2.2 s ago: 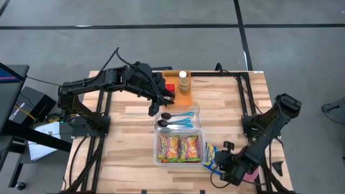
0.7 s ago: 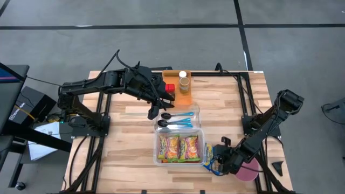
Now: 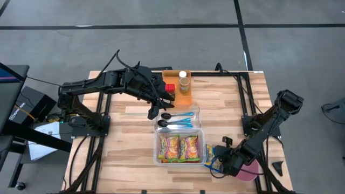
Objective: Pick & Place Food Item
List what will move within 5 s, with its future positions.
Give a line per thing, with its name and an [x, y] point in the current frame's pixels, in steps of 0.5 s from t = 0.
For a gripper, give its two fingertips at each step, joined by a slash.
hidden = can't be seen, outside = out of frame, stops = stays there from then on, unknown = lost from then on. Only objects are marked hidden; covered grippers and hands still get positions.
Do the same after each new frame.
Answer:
blue snack bag: [215, 159] [218, 157] [220, 155] [215, 145] [197, 142] [188, 140] [187, 144] [187, 148] stops
robot's left gripper: [175, 101]/[174, 107] [174, 101]/[174, 107] [163, 107]/[162, 112] [145, 121]/[145, 121] [139, 123]/[139, 123] [136, 119]/[136, 119] [135, 122]/[135, 122] [136, 122]/[136, 122] [137, 123]/[137, 123] stops
robot's right gripper: [216, 157]/[216, 157] [221, 156]/[221, 156] [224, 152]/[224, 152] [217, 142]/[217, 142] [200, 138]/[200, 138] [189, 136]/[189, 136] [186, 134]/[186, 134] [186, 145]/[186, 145] [190, 145]/[190, 145] [190, 146]/[190, 146] [190, 143]/[190, 139]

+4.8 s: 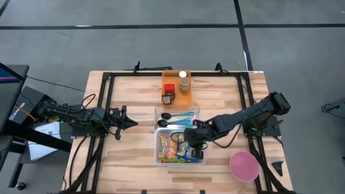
robot's right gripper: [189, 145]/[189, 142] [192, 139]/[192, 135] [204, 137]/[203, 133] [213, 134]/[212, 131] [215, 129]/[215, 126] [216, 125]/[215, 121] stops

